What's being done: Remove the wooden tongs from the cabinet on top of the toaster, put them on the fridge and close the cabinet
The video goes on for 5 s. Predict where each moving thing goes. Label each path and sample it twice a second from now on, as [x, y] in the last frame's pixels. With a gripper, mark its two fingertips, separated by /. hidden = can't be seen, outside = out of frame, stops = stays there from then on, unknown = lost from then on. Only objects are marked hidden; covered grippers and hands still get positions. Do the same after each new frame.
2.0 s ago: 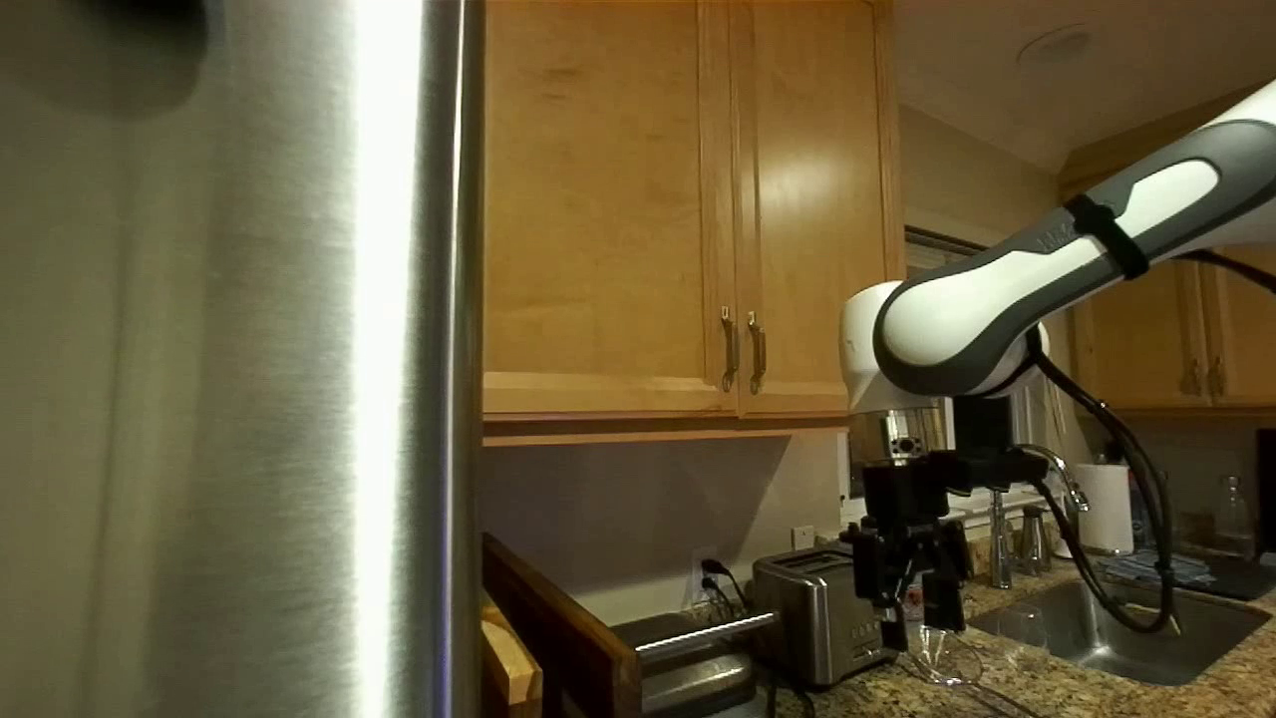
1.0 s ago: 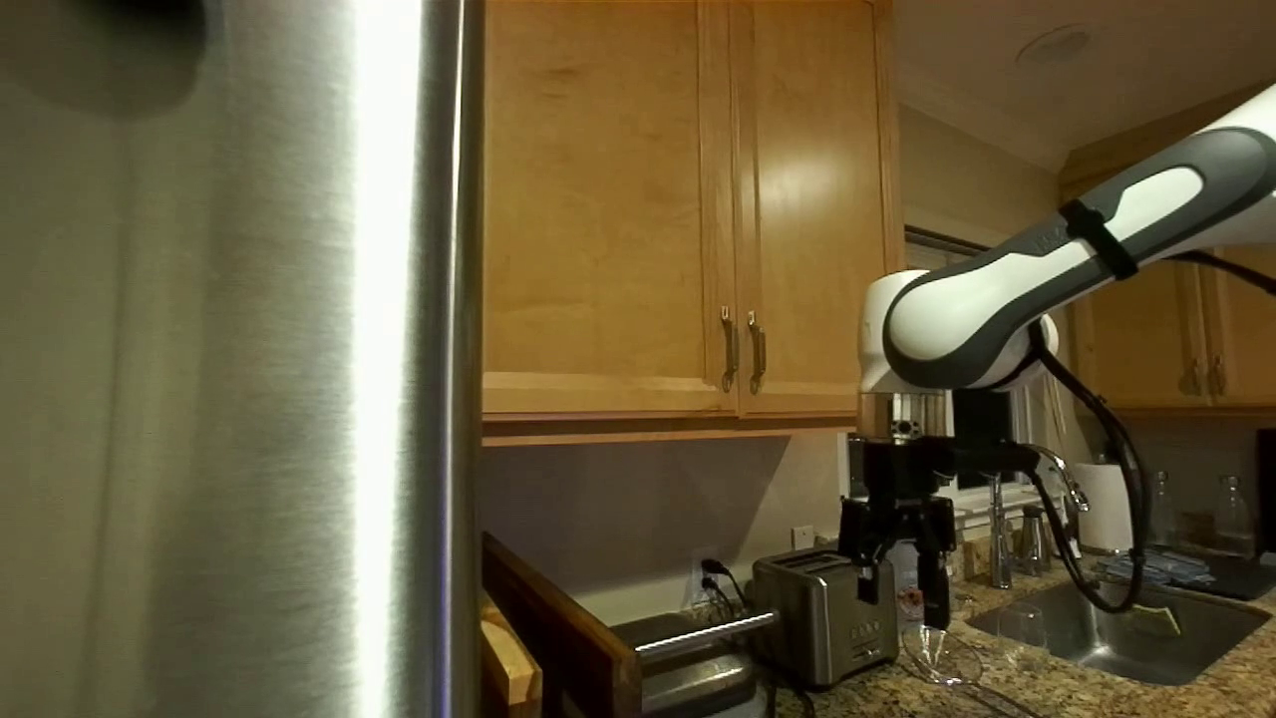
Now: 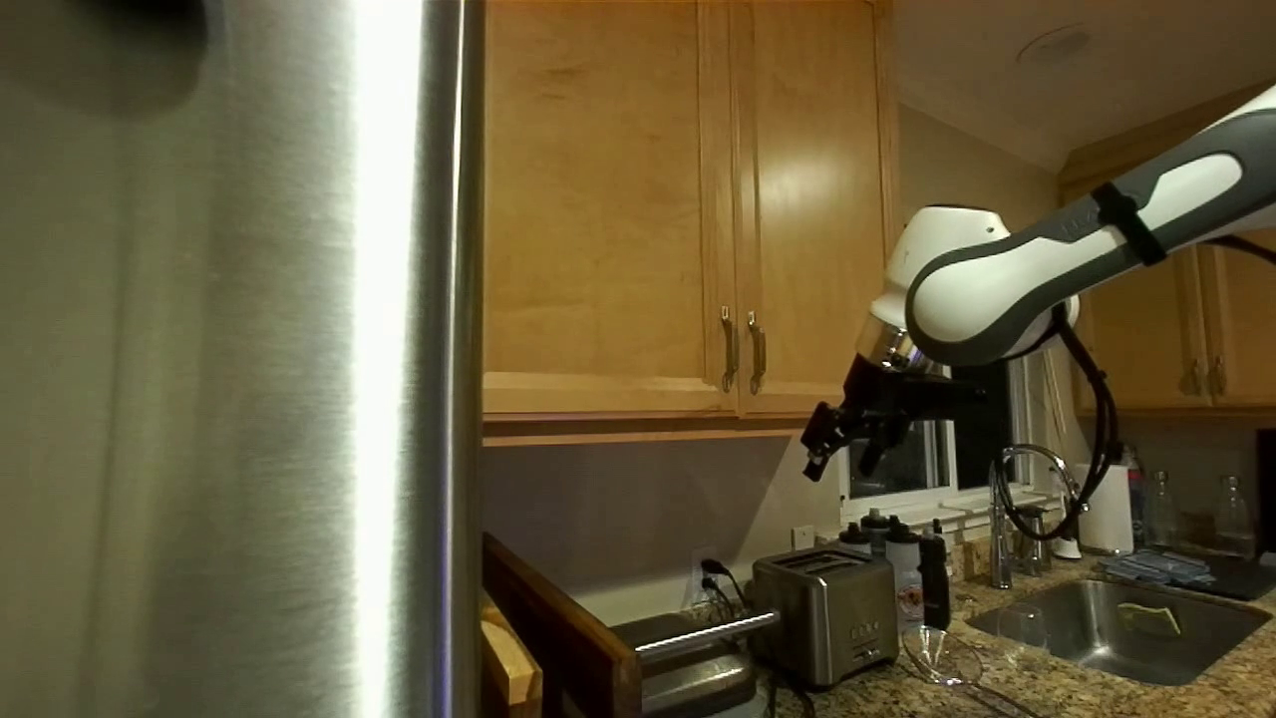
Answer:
wooden cabinet door: [819, 199] [819, 199] [819, 199] [819, 199] [819, 199] [819, 199] [819, 199] [829, 199] [858, 199] [856, 199] [841, 199]
gripper: [861, 472]/[813, 476] [861, 473]/[813, 478] [853, 457]/[805, 459] [821, 390]/[777, 384] [793, 373]/[754, 364] [769, 363]/[750, 359] [765, 360]/[756, 358] [785, 359]/[777, 357] [859, 355]/[850, 351] [996, 442]/[958, 435] [944, 408]/[894, 401]

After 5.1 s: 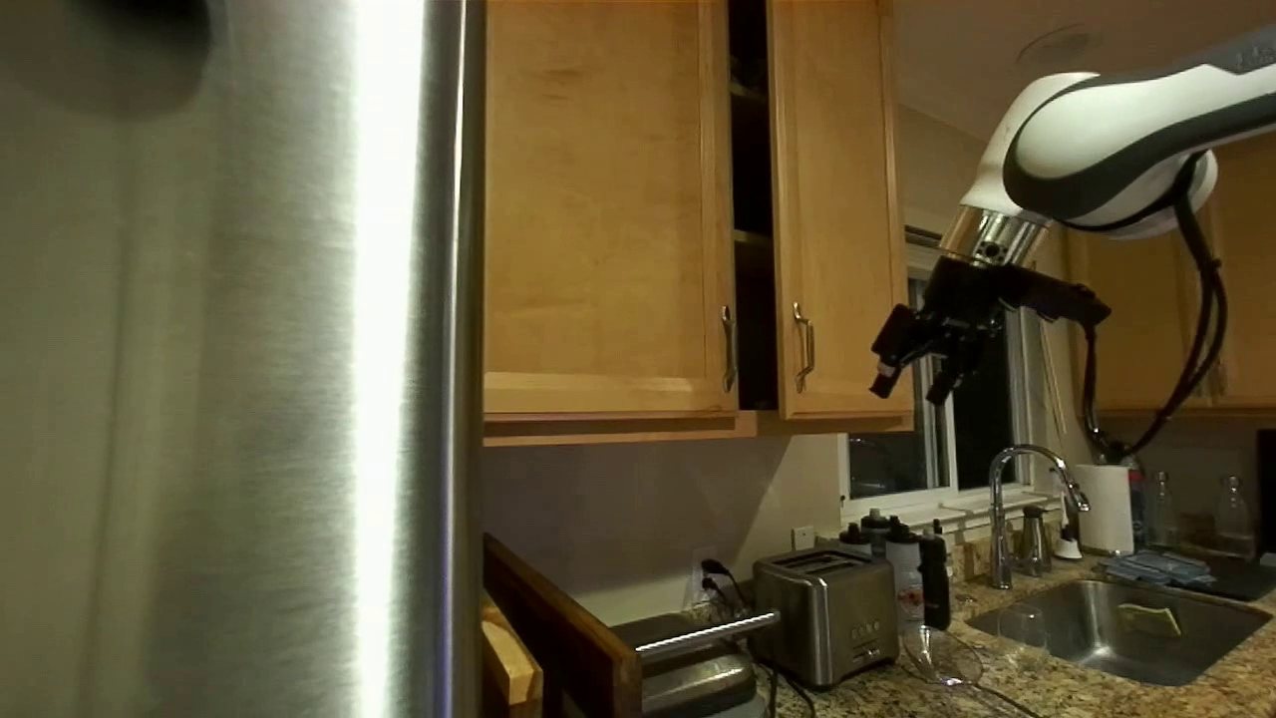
wooden cabinet door: [839, 199] [832, 199] [825, 199] [820, 199] [819, 199] [834, 199] [866, 199] [903, 199] [939, 199] stops
gripper: [932, 402]/[882, 395] [861, 369]/[813, 360] [806, 383]/[765, 375] [776, 380]/[755, 377] [763, 378]/[755, 377] [789, 377]/[782, 375] [879, 372]/[871, 370] [999, 367]/[988, 364] [1077, 475]/[1042, 473] [1064, 469]/[994, 463] [1007, 428]/[926, 420]

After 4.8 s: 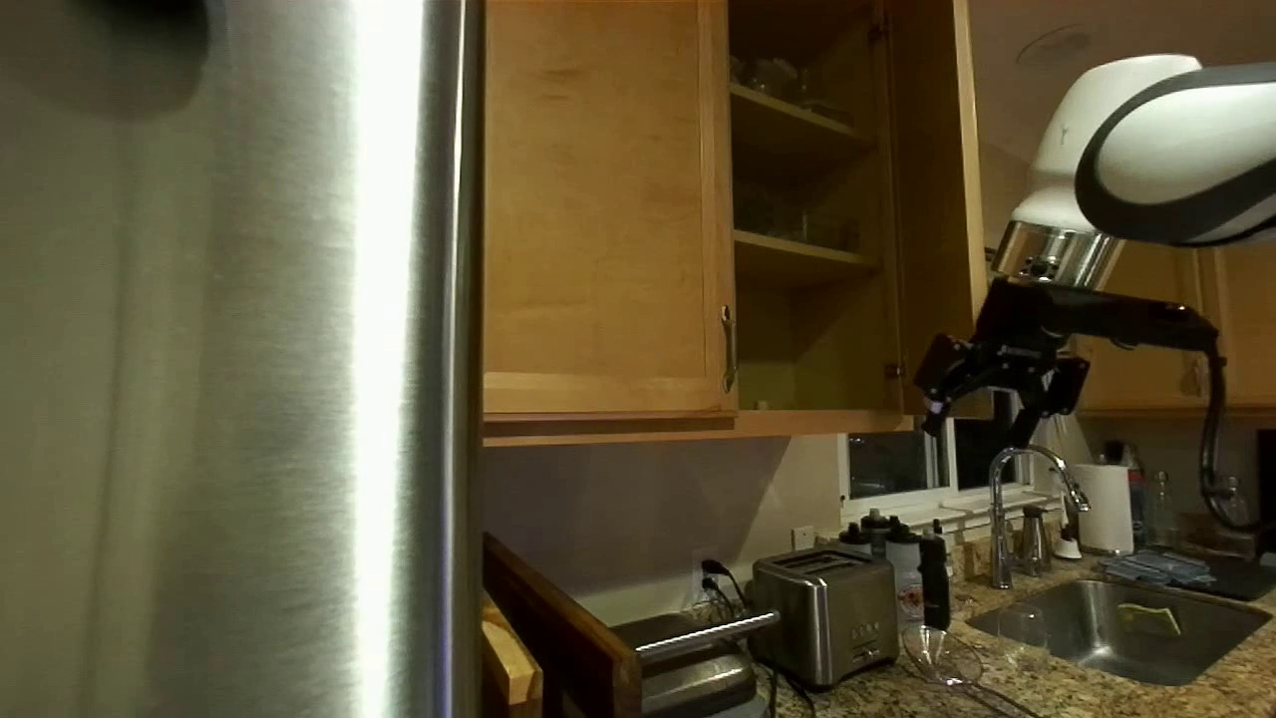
wooden cabinet door: [941, 199] [946, 199] [950, 199] [989, 199] [1033, 199] [1046, 199] [1054, 199] stops
gripper: [1012, 443]/[935, 432] [1026, 404]/[940, 400] [1066, 375]/[978, 380] [1163, 348]/[1067, 370] [1146, 368]/[1052, 398] [1041, 376]/[960, 399] [926, 381]/[864, 385] [861, 384]/[805, 372] [860, 383]/[803, 371] [839, 382]/[782, 367] [816, 365]/[762, 347]

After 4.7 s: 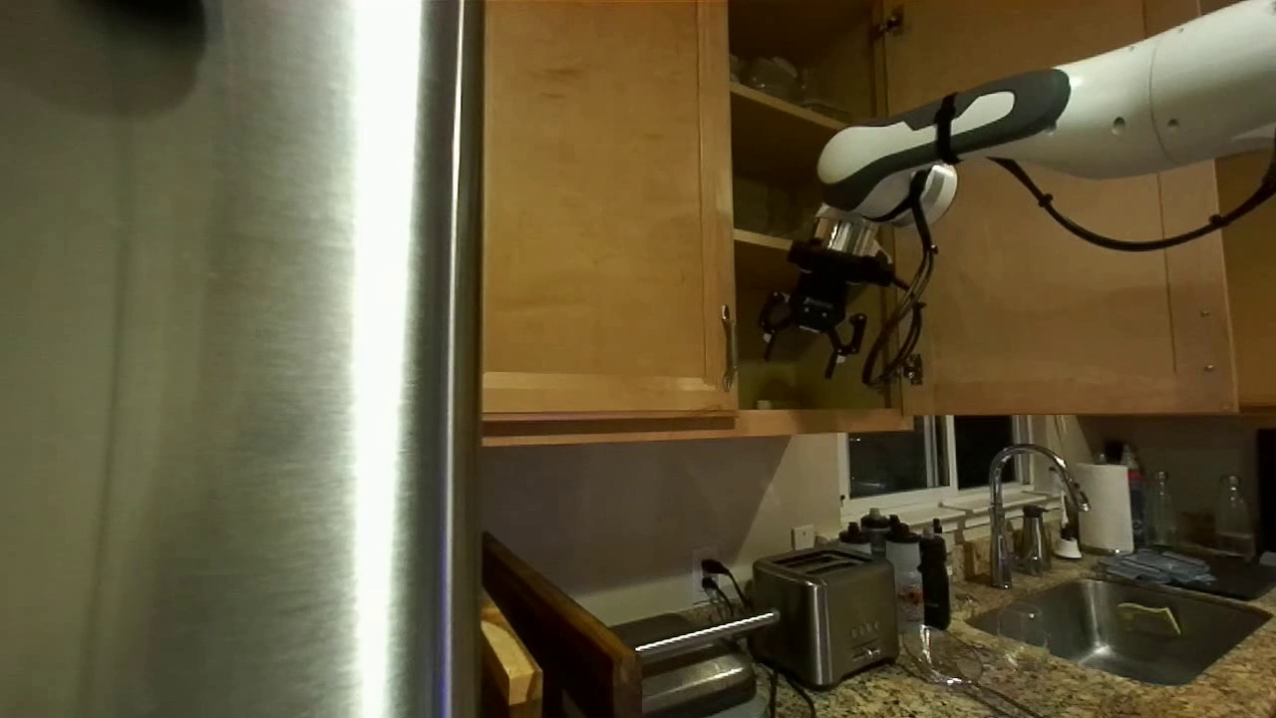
gripper: [826, 378]/[771, 361] [815, 362]/[761, 344] [823, 372]/[768, 357] [825, 373]/[770, 363] [816, 386]/[766, 376] [816, 393]/[767, 383] [813, 401]/[764, 393] [803, 401]/[756, 390] [791, 404]/[749, 388] [790, 411]/[752, 397] [788, 412]/[752, 399]

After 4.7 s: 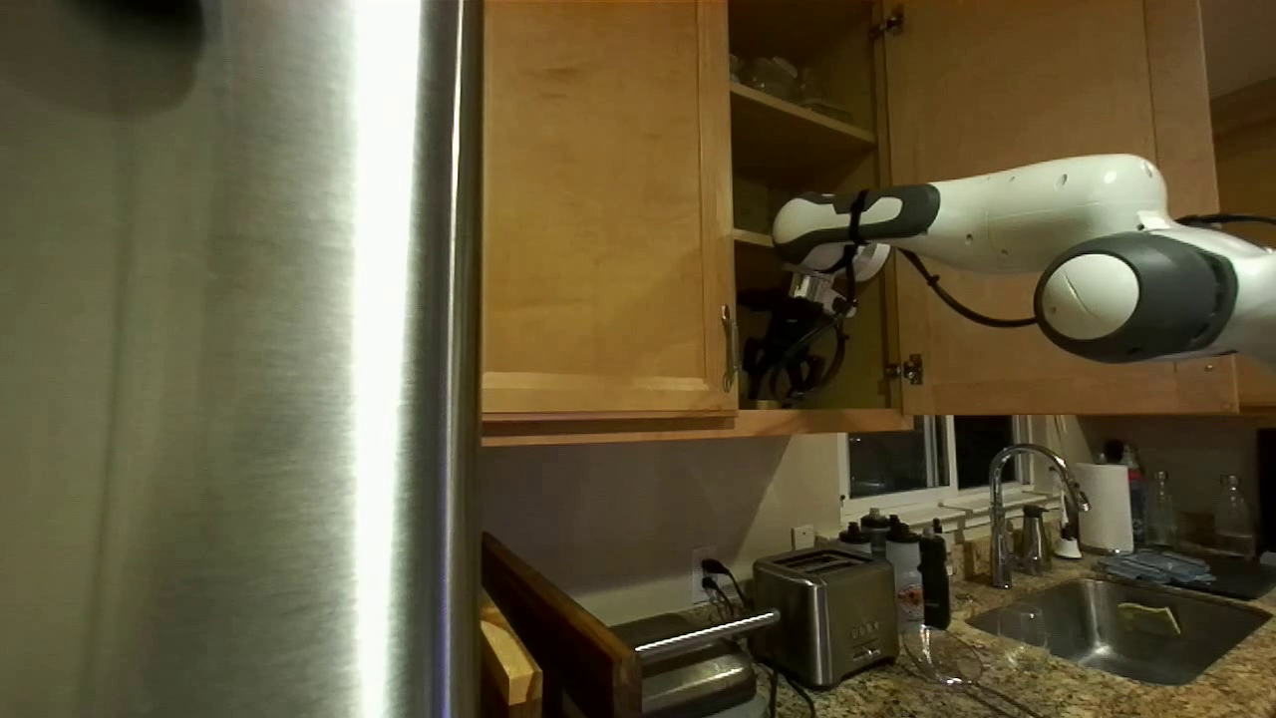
wooden tongs: [786, 407] [793, 406] [800, 405] [795, 403] [795, 400] [809, 393] [835, 422] [861, 451] [884, 477] [892, 486] [893, 489]
gripper: [785, 412]/[754, 401] [788, 412]/[753, 399] [786, 417]/[764, 410] [782, 415]/[766, 411] [783, 410]/[767, 406] [793, 394]/[777, 391] [820, 405]/[804, 404] [835, 444]/[821, 442] [847, 476]/[833, 474] stops

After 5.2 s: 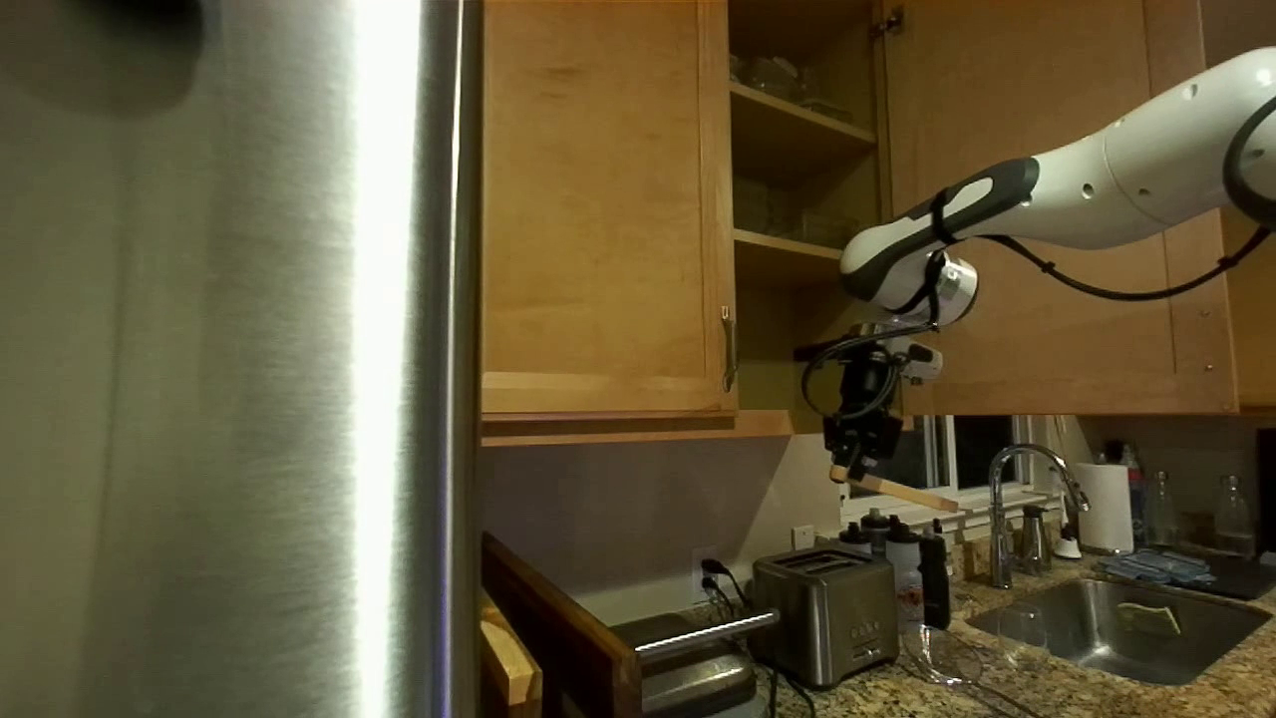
wooden tongs: [893, 491] [906, 507] [891, 523] [850, 517] [811, 529] [805, 531] [800, 534] [763, 543] [713, 551] [696, 572] [666, 565]
gripper: [855, 486]/[840, 484] [873, 503]/[856, 501] [861, 512]/[840, 510] [824, 503]/[800, 501] [786, 519]/[758, 516] [783, 522]/[754, 518] [780, 524]/[752, 520] [742, 524]/[709, 520] [684, 506]/[646, 505] [662, 526]/[619, 526] [662, 527]/[619, 527]

